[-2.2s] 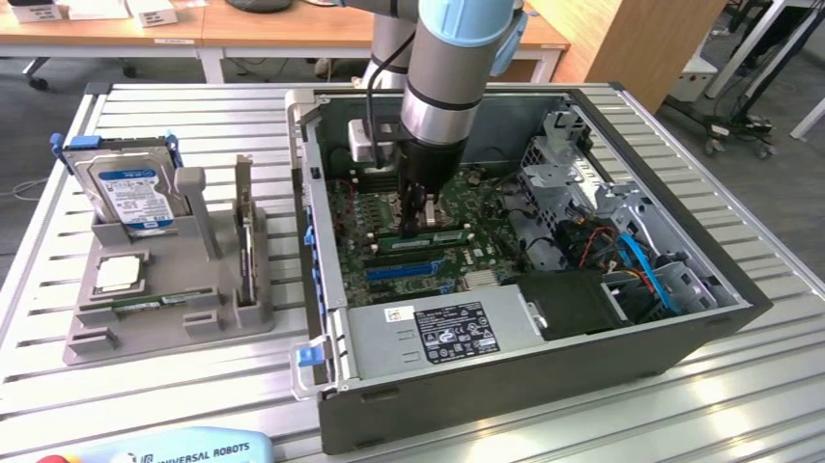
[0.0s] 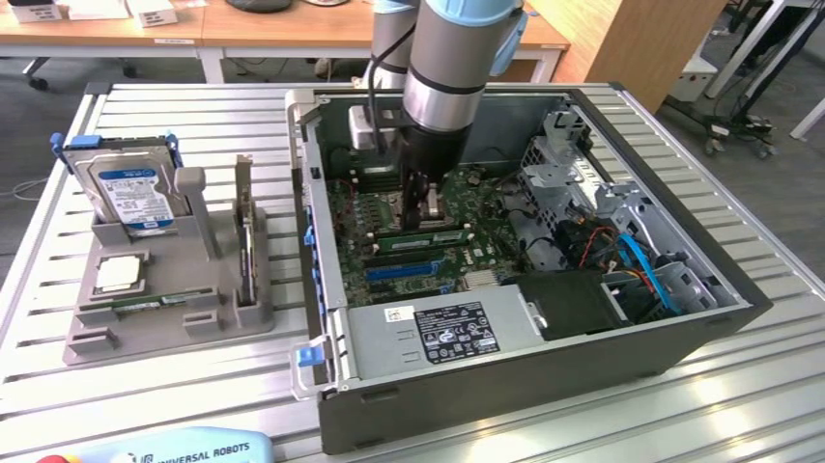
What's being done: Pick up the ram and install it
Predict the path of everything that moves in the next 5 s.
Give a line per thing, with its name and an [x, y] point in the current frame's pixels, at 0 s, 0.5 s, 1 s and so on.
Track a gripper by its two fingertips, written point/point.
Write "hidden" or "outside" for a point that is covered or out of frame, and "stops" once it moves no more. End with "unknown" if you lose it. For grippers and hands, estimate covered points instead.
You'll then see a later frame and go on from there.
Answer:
black robot gripper: [410, 230]/[409, 226] [412, 228]/[410, 224] [413, 225]/[412, 222] [415, 223]/[414, 219] [418, 221]/[416, 217] [424, 220]/[423, 216] [431, 220]/[429, 216] [437, 219]/[436, 215] stops

